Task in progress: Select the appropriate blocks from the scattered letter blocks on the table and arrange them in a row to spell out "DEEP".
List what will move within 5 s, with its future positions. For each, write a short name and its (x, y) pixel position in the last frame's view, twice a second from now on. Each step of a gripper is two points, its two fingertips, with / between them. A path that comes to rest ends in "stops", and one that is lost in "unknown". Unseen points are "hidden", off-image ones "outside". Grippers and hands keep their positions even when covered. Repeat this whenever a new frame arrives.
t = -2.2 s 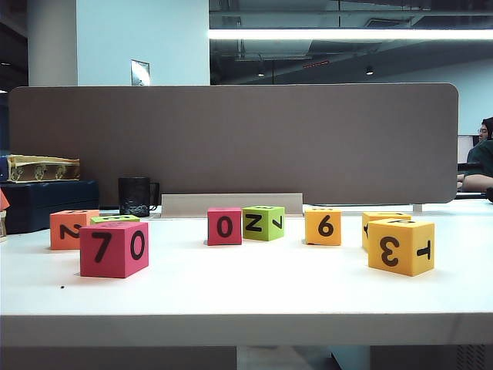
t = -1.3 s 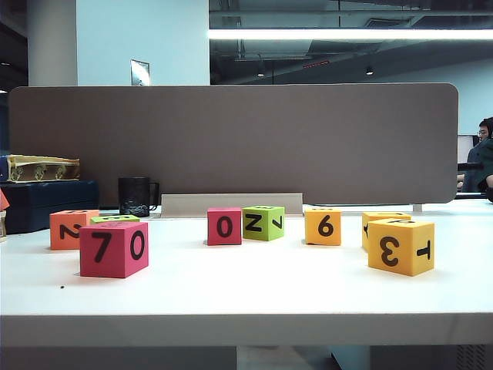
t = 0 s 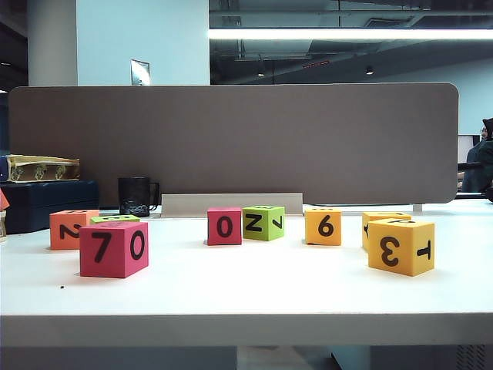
green block marked 7: (115, 236) (115, 236) (115, 236) (115, 236) (115, 236) (115, 236) (115, 236) (115, 236) (115, 236) (121, 236) (138, 234)
robot's left gripper: outside outside outside (27, 64)/(29, 63) (105, 99)/(107, 99) (125, 139)/(127, 139) (105, 187)/(127, 186) (110, 194)/(136, 196) (111, 227)/(136, 231) (113, 234)/(128, 237) (130, 232)/(155, 230)
robot's right gripper: outside outside outside (409, 7)/(410, 7) (358, 14)/(359, 15) (337, 16)/(338, 16) (337, 17)/(338, 18) (338, 18)/(339, 18) (344, 23)/(345, 23) stops

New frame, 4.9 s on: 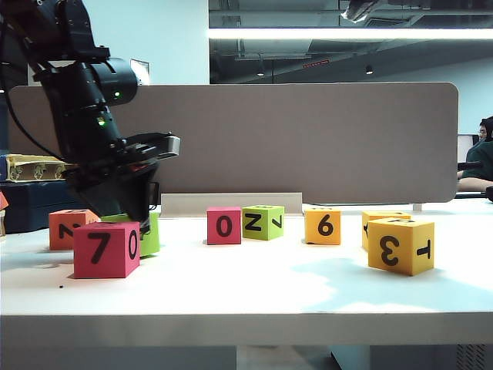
green block marked 7: (131, 235) (159, 231) (164, 235) (167, 237) stops
robot's left gripper: (125, 233)/(148, 232) (148, 233)/(182, 225) (149, 232)/(187, 228) (149, 231)/(197, 223) (166, 196)/(209, 190) (211, 147)/(243, 142) (256, 164)/(277, 171) (291, 167)/(310, 176) (312, 174)/(331, 180) (317, 195)/(334, 205) (314, 200)/(331, 212)
robot's right gripper: (346, 24)/(346, 25) (346, 24)/(346, 25) (346, 24)/(346, 25) (349, 27)/(350, 28) (350, 27)/(350, 28) (392, 45)/(392, 45) (396, 47)/(397, 47) (405, 52)/(406, 52) (405, 52)/(406, 52) (408, 53)/(409, 53) (411, 55)/(412, 55)

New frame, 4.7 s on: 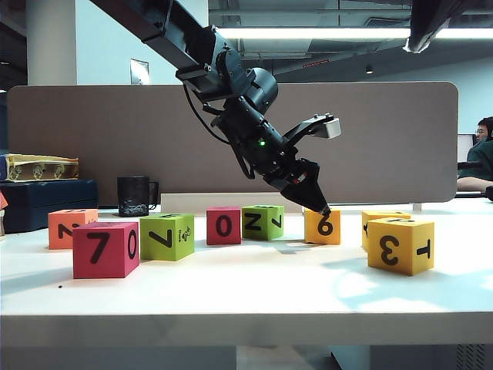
yellow alligator block marked 6: (323, 227) (323, 227) (323, 224) (292, 196) (253, 176) (236, 202) (226, 226) (220, 236) (218, 240) stops
robot's left gripper: (313, 200)/(331, 212) (315, 213)/(332, 226) (324, 224)/(339, 232) (283, 176)/(307, 176) (231, 187)/(263, 185) (220, 209)/(257, 209) (207, 231)/(244, 235) (188, 245)/(241, 252) (194, 191)/(246, 193) (115, 144)/(160, 153) (78, 168)/(131, 173)
robot's right gripper: (411, 55)/(412, 55) (411, 55)/(412, 55) (411, 55)/(412, 55) (410, 54)/(411, 54) (410, 54)/(411, 54) (410, 54)/(411, 54) (415, 57)/(416, 57) (415, 57)/(416, 57) (415, 57)/(416, 57) (382, 45)/(383, 45) outside

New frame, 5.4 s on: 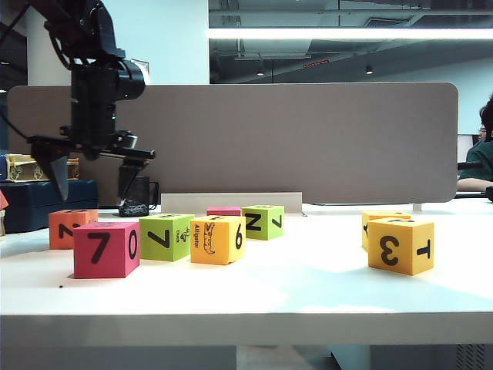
orange block marked 2: (74, 229) (74, 229) (74, 229) (96, 222) (127, 213) (118, 233) stops
robot's left gripper: (65, 202)/(120, 209) (46, 218)/(102, 223) (54, 232)/(93, 235) (66, 210)/(101, 211) (110, 215)/(140, 216) (102, 239)/(133, 240) (101, 239)/(136, 240) (120, 182)/(153, 182) (199, 158)/(231, 148) (327, 166)/(368, 159) (359, 198)/(406, 196)
robot's right gripper: (286, 0)/(287, 1) (286, 1)/(287, 2) (286, 1)/(287, 2) (286, 1)/(286, 2) (286, 2)/(287, 3) (291, 8)/(292, 9) (291, 8)/(292, 9) (293, 9)/(294, 10) (371, 32)/(372, 32) (436, 23)/(437, 23) outside

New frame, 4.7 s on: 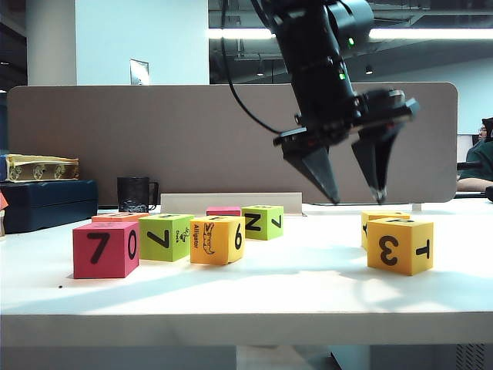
yellow block marked 3 and T: (401, 247) (401, 247) (401, 247) (403, 247) (318, 231) (294, 237) (280, 241) (275, 243) stops
robot's left gripper: (338, 199)/(381, 197) (357, 206)/(425, 205) (382, 236)/(455, 240) (387, 240)/(433, 244) (305, 223)/(345, 232) (276, 231)/(317, 238) (254, 232)/(295, 243) (255, 235)/(308, 245) (244, 222)/(311, 233) (235, 116)/(280, 119) (146, 65)/(163, 67)
robot's right gripper: outside outside outside outside outside outside outside outside outside outside (373, 83)/(374, 84)

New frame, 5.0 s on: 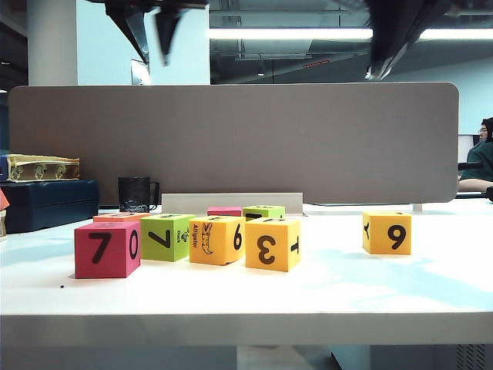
green block marked 7: (166, 237) (166, 237) (166, 237) (166, 237) (166, 237) (171, 237) (183, 238) (193, 238) (205, 238) (221, 237) (229, 237)
yellow alligator block marked 6: (216, 240) (216, 240) (216, 240) (216, 240) (216, 240) (216, 240) (221, 240) (229, 240) (243, 239) (262, 238) (270, 236)
orange block marked 2: (120, 234) (120, 234) (120, 234) (122, 234) (123, 234) (136, 234) (149, 235) (158, 236) (167, 237) (180, 237) (186, 237)
yellow block marked 3 and T: (272, 244) (272, 244) (272, 244) (272, 244) (272, 244) (264, 244) (265, 244) (271, 243) (285, 240) (304, 237) (312, 231)
robot's left gripper: (147, 64)/(169, 67) (95, 83)/(102, 84) (97, 164)/(98, 164) (92, 211)/(94, 211) (94, 231)/(96, 231) (118, 231)/(120, 231) (137, 231)/(139, 231) (143, 231)/(145, 231) (155, 232)/(157, 232) (165, 233)/(167, 233) (174, 233)/(176, 233)
robot's right gripper: (375, 80)/(376, 80) (348, 161)/(348, 161) (337, 227)/(338, 227) (313, 232)/(313, 232) (310, 255)/(311, 255) (291, 260)/(292, 260) (290, 260)/(291, 260) (296, 259)/(297, 259) (311, 254)/(311, 254) (320, 252)/(321, 252) (322, 236)/(323, 236)

